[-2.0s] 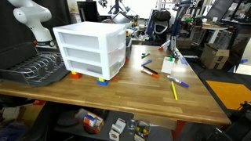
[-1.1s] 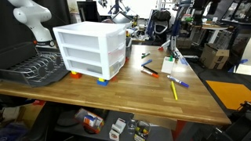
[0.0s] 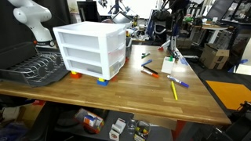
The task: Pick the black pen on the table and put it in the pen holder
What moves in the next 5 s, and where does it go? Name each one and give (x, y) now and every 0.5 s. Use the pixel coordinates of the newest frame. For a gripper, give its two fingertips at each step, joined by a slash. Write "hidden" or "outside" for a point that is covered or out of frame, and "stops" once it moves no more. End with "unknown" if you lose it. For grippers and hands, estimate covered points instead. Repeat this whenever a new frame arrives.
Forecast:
black pen: (151, 70) (151, 70) (151, 70) (151, 70) (151, 70) (151, 70) (151, 70) (151, 70) (152, 69) (151, 61) (148, 50)
gripper: (178, 26)/(170, 35) (170, 35)/(164, 44) (159, 49)/(153, 56) (154, 57)/(149, 64) (151, 62)/(146, 70) (151, 62)/(146, 69) (150, 63)/(146, 69) (149, 66)/(146, 69) (148, 68)/(147, 69) (150, 60)/(149, 61) (145, 47)/(144, 48)

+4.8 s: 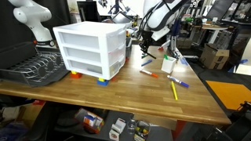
black pen: (149, 54) (149, 45) (157, 41) (167, 43) (171, 52) (173, 56) (171, 53) (169, 55) (168, 58) (169, 62) (169, 65)
gripper: (146, 52)/(145, 53) (145, 40)/(144, 41) (160, 31)/(159, 31) (167, 37)/(165, 37) (170, 47)/(169, 48) (172, 49)/(170, 50) (170, 46)/(169, 46) (168, 50)/(166, 51) (167, 52)/(166, 52) (169, 51)/(167, 52) (174, 51)/(165, 54)

